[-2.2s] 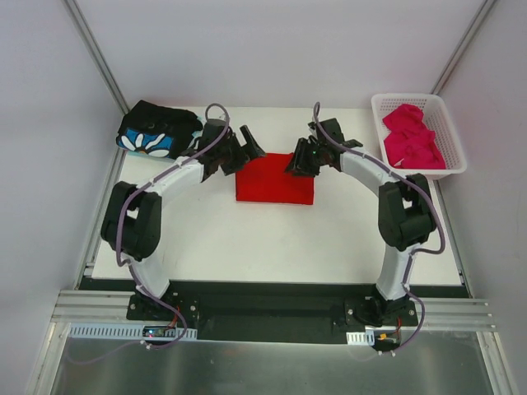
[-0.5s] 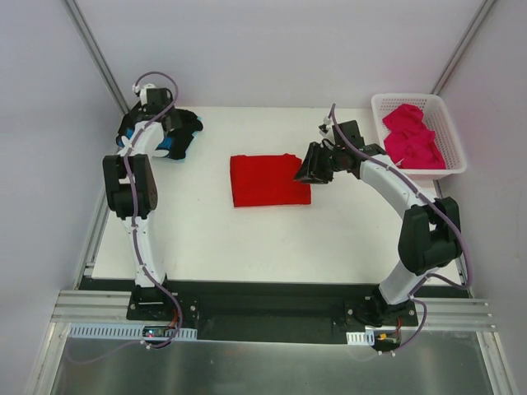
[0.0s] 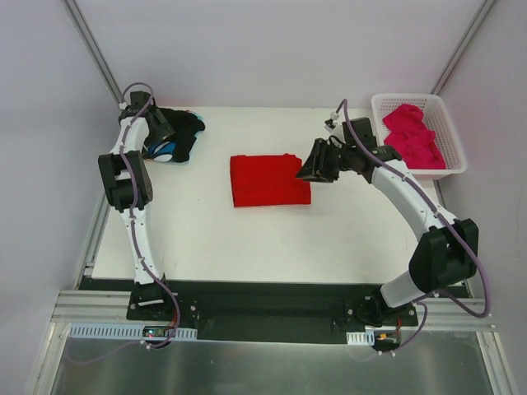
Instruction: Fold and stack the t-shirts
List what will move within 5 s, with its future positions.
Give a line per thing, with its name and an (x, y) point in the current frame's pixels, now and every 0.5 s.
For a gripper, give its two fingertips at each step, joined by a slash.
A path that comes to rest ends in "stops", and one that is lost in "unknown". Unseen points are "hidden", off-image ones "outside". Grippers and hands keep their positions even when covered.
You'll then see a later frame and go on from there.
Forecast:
black t-shirt with daisy print: (164, 135) (174, 153) (178, 166) (178, 169) (178, 169) (178, 169) (178, 169) (178, 169) (178, 169) (179, 173) (185, 185)
teal folded t-shirt: (165, 136) (175, 147) (180, 157) (181, 160) (181, 160) (181, 160) (181, 160) (181, 160) (181, 160) (182, 163) (188, 175)
pink folded t-shirt: (161, 133) (170, 144) (176, 153) (176, 156) (176, 156) (176, 156) (176, 156) (176, 156) (176, 156) (177, 160) (183, 172)
robot's left gripper: (150, 153)/(171, 140) (157, 172)/(178, 158) (161, 190)/(184, 176) (159, 161)/(184, 146) (138, 163)/(162, 148) (134, 163)/(155, 147) (154, 129)/(175, 117) (171, 124)/(188, 111) (174, 114)/(187, 99) (172, 127)/(180, 108) (173, 150)/(183, 129)
robot's right gripper: (297, 176)/(304, 179) (300, 176)/(307, 178) (308, 186)/(314, 188) (298, 195)/(305, 197) (235, 182)/(242, 183) (230, 192)/(240, 192) (245, 207)/(253, 207) (250, 215)/(258, 214) (254, 220)/(262, 220) (255, 219)/(262, 219) (258, 223)/(266, 222)

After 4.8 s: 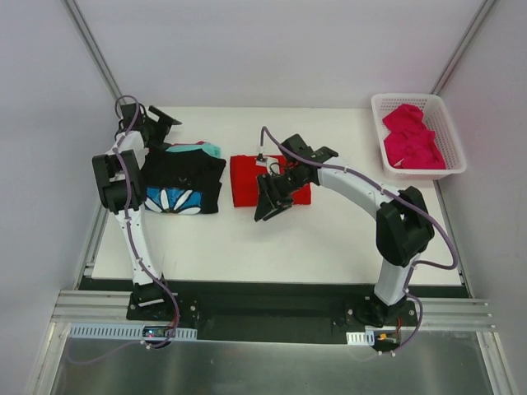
black t-shirt with daisy print: (182, 181) (192, 195) (195, 198) (195, 198) (196, 203) (200, 214) stops
teal folded t-shirt: (184, 171) (195, 183) (197, 186) (198, 187) (200, 190) (203, 200) stops
pink folded t-shirt: (179, 168) (189, 180) (192, 183) (192, 183) (194, 187) (196, 198) stops
robot's left gripper: (172, 143)/(180, 122) (189, 157)/(202, 137) (191, 147)/(206, 128) (189, 139)/(205, 122) (191, 161)/(207, 144) (197, 175)/(216, 158) (178, 175)/(198, 157) (151, 196)/(171, 179) (155, 206)/(172, 190) (157, 203)/(172, 186) (165, 200)/(172, 191)
robot's right gripper: (256, 220)/(264, 219) (266, 230)/(273, 228) (272, 234)/(279, 231) (273, 237)/(280, 235) (272, 239)/(280, 236) (278, 245)/(285, 241) (277, 233)/(285, 232) (269, 227)/(277, 227) (267, 224)/(276, 225) (264, 215)/(272, 217) (263, 214)/(270, 215)

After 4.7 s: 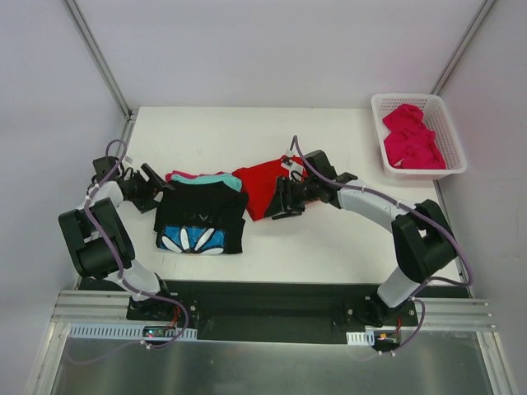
black t-shirt with daisy print: (201, 216) (201, 216) (201, 216) (201, 216) (201, 216) (201, 216) (201, 216) (201, 213) (200, 203) (199, 197) (199, 197)
robot's left gripper: (160, 201)/(172, 187) (167, 200)/(171, 196) (168, 199)/(170, 197) (169, 198)/(170, 197) (169, 197)/(170, 195) (169, 197)/(170, 196) (169, 195)/(170, 193) (169, 195)/(170, 193) (168, 187)/(169, 185) (164, 173)/(165, 172) (166, 177)/(167, 175)
robot's right gripper: (264, 215)/(272, 217) (262, 214)/(269, 216) (241, 211)/(250, 213) (234, 212)/(242, 215) (234, 211)/(242, 214) (239, 214)/(247, 216) (236, 207)/(238, 207) (238, 207)/(238, 207) (237, 194)/(237, 194) (234, 178)/(234, 178) (236, 183)/(236, 183)

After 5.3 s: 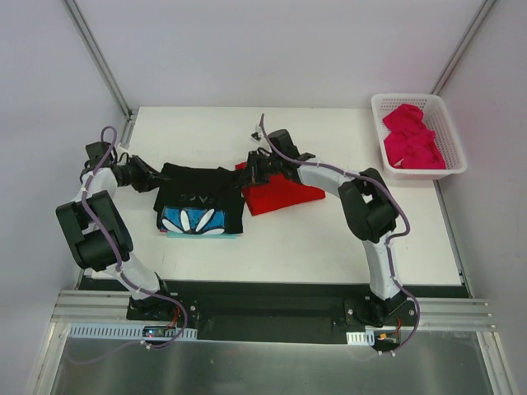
robot's left gripper: (167, 178)/(168, 177) (166, 174)/(167, 173) (166, 176)/(168, 172) (152, 180)/(165, 159) (189, 152)/(209, 139) (250, 178)/(271, 167) (265, 188)/(288, 177) (246, 186)/(272, 178) (242, 195)/(268, 187) (240, 200)/(265, 191) (239, 198)/(264, 189)
robot's right gripper: (236, 185)/(236, 185) (234, 180)/(234, 180) (234, 180)/(237, 181) (241, 178)/(257, 181) (275, 162)/(292, 166) (304, 165)/(323, 171) (312, 172)/(331, 180) stops

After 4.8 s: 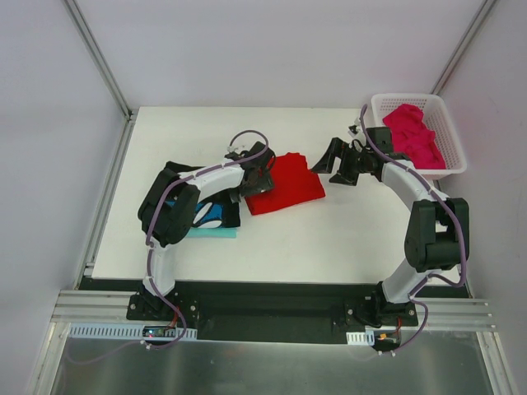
red folded t-shirt: (281, 184) (281, 184) (281, 184) (281, 184) (281, 184) (281, 184) (282, 184) (291, 184) (300, 184) (314, 188) (324, 193)
black t-shirt with daisy print: (198, 196) (198, 195) (195, 195) (189, 195) (184, 197) stops
teal folded t-shirt: (203, 208) (203, 208) (199, 207) (194, 207) stops
robot's left gripper: (239, 198)/(264, 190) (241, 193)/(266, 184) (234, 184)/(259, 174) (229, 185)/(253, 175) (225, 181)/(249, 170) (235, 182)/(257, 170) (239, 186)/(260, 173) (245, 183)/(266, 171) (267, 172)/(288, 162) (283, 182)/(305, 172) (290, 186)/(312, 176)
robot's right gripper: (312, 171)/(330, 180) (312, 172)/(329, 181) (312, 172)/(329, 181) (312, 172)/(329, 181) (311, 172)/(328, 181) (311, 173)/(328, 182) (310, 173)/(327, 182) (314, 171)/(332, 179) (325, 167)/(345, 175) stops

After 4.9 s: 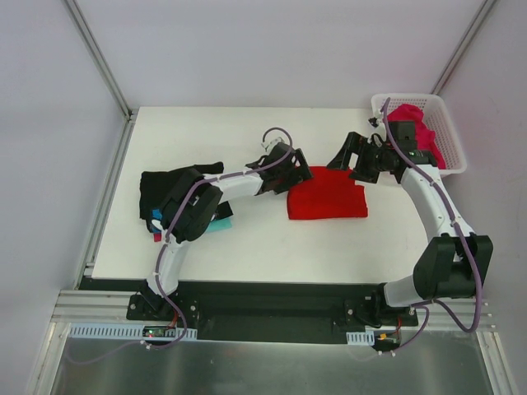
black t-shirt with daisy print: (184, 197) (184, 197) (184, 197) (184, 197) (184, 197) (184, 197) (184, 197) (184, 197) (197, 199) (209, 201) (218, 203)
teal folded t-shirt: (190, 208) (190, 208) (190, 208) (190, 208) (190, 208) (190, 208) (190, 208) (190, 208) (201, 210) (212, 213) (220, 216)
pink folded t-shirt: (184, 207) hidden (184, 207) (184, 207) (184, 207) (184, 207) (184, 207) (184, 207) (195, 208) (206, 209) (214, 211)
robot's left gripper: (291, 187)/(313, 176) (246, 168)/(271, 159) (154, 182)/(179, 166) (127, 203)/(149, 183) (133, 212)/(141, 201) (136, 209)/(137, 209) (128, 200)/(128, 200) (143, 197)/(143, 197) (161, 194)/(161, 193) (176, 191)/(176, 191) (188, 193)/(188, 193)
robot's right gripper: (328, 167)/(349, 176) (328, 167)/(348, 176) (327, 167)/(346, 175) (325, 174)/(343, 183) stops

